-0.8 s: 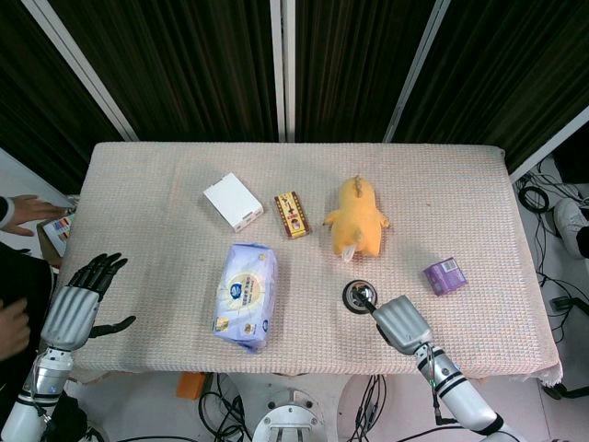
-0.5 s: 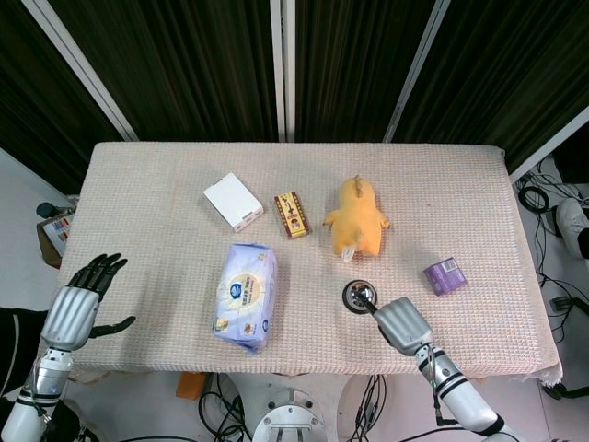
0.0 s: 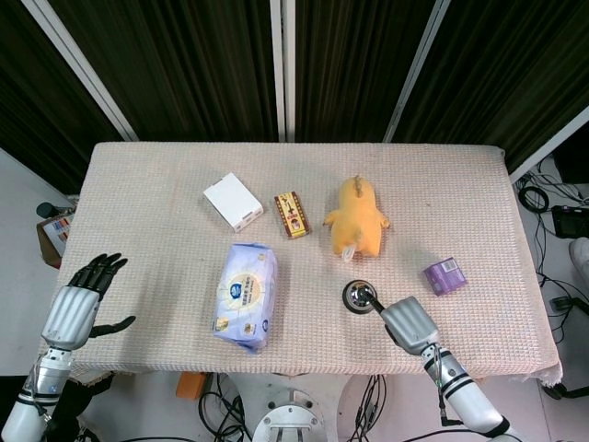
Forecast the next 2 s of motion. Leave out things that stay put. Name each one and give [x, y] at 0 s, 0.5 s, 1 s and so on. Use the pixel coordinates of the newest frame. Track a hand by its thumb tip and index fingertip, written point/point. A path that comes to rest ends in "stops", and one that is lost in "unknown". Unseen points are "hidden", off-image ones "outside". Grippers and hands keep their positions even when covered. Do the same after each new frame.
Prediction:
right robot hand: [387, 325]/[363, 291] [389, 326]/[364, 290] [388, 327]/[362, 291] [387, 326]/[361, 291] [396, 322]/[373, 283]

